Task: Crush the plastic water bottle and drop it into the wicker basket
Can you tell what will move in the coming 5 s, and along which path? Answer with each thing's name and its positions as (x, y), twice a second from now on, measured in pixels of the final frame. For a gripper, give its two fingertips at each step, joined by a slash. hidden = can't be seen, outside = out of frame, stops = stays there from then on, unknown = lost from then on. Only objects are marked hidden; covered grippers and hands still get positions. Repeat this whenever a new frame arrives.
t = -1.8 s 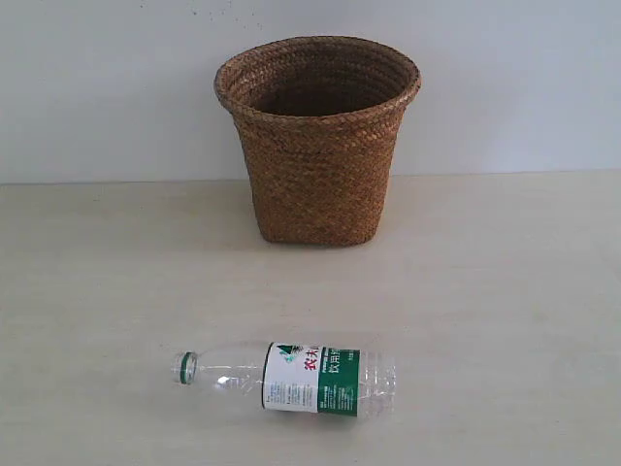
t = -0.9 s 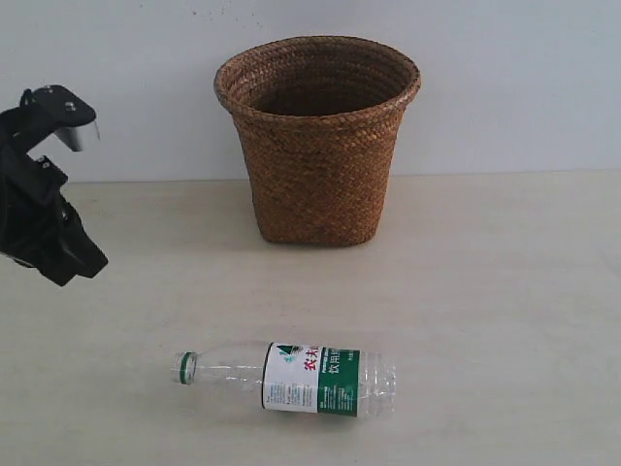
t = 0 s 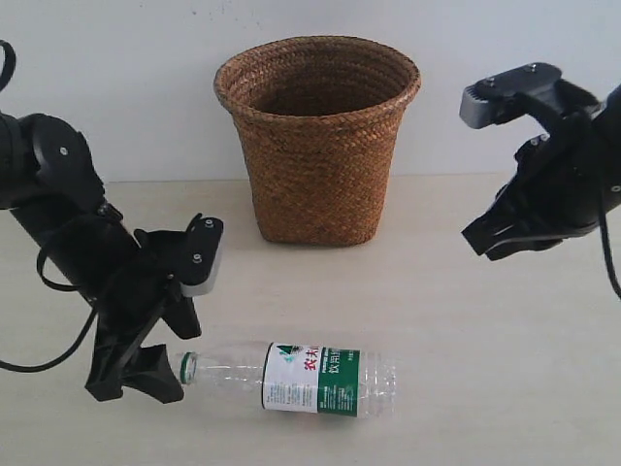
clear plastic water bottle: (291, 379) (291, 379) (295, 377) (302, 377) (297, 370) (288, 359) (309, 357) (304, 367) (304, 371) (297, 374) (294, 377)
robot's left gripper: (194, 340)/(176, 398) (202, 361)/(186, 417) (206, 374)/(198, 404) (212, 386)/(208, 416) (208, 384)/(203, 414) (201, 368)/(196, 398) (214, 344)/(206, 376) (216, 363)/(209, 394) (216, 362)/(209, 394) (212, 363)/(206, 394) (203, 372)/(196, 402)
robot's right gripper: (483, 254)/(483, 253) (461, 270)/(461, 270) (430, 268)/(430, 268) (336, 324)/(337, 324) (329, 340)/(329, 340) (318, 335)/(319, 335) (324, 319)/(325, 318) (320, 341)/(320, 341) (321, 376)/(321, 375) (314, 392)/(314, 392) (304, 410)/(304, 410)

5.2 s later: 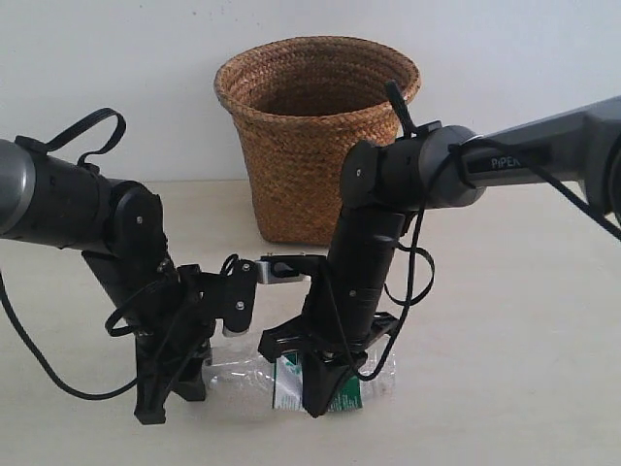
clear plastic water bottle: (295, 379) (305, 365) (306, 373) (307, 379) (309, 391) (314, 384) (313, 340) (313, 348) (311, 352) (310, 358) (314, 357)
robot's left gripper: (207, 369)/(199, 400) (213, 367)/(207, 397) (211, 377)/(204, 407) (213, 385)/(207, 415) (213, 389)/(205, 420) (218, 382)/(213, 411) (221, 339)/(220, 370) (215, 334)/(214, 365) (216, 335)/(214, 367) (219, 336)/(217, 367) (221, 338)/(219, 370)
robot's right gripper: (313, 414)/(313, 414) (326, 395)/(326, 395) (337, 308)/(337, 308) (363, 354)/(363, 353) (374, 415)/(374, 414) (381, 345)/(382, 345) (372, 325)/(372, 324) (360, 345)/(360, 345) (355, 352)/(356, 352) (352, 380)/(352, 380) (355, 378)/(355, 378)

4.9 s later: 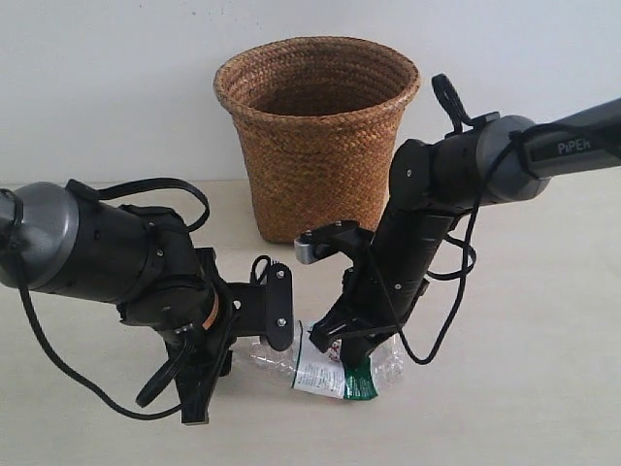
clear plastic water bottle: (310, 358) (327, 353) (320, 360) (309, 363) (318, 358) (322, 358) (332, 342) (337, 323) (330, 286) (296, 90) (319, 71)
robot's left gripper: (220, 337)/(218, 369) (236, 338)/(235, 370) (232, 343)/(232, 375) (221, 346)/(219, 377) (226, 344)/(224, 375) (229, 344)/(228, 375) (237, 332)/(237, 364) (241, 304)/(242, 336) (196, 313)/(194, 347) (184, 115)/(189, 142) (172, 29)/(224, 94)
robot's right gripper: (353, 380)/(353, 379) (361, 327)/(361, 327) (319, 364)/(319, 364) (314, 380)/(314, 380) (334, 360)/(334, 360) (371, 280)/(372, 280) (378, 316)/(380, 309) (465, 295)/(469, 285) (476, 282)/(476, 282) (463, 267)/(463, 266) (452, 261)/(453, 261)

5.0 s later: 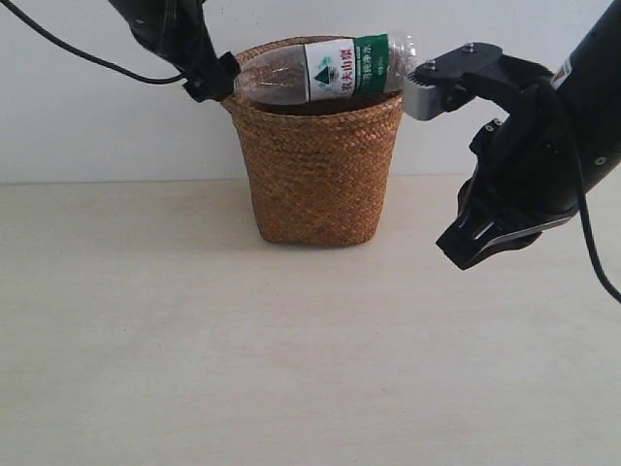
robot's left gripper: (172, 29)/(224, 94) (148, 98)/(154, 104) (74, 198)/(77, 201) (7, 199)/(11, 202) outside outside outside outside outside outside outside
robot's right gripper: (452, 261)/(453, 261) (442, 241)/(443, 241) (575, 230)/(576, 230) outside outside outside stops

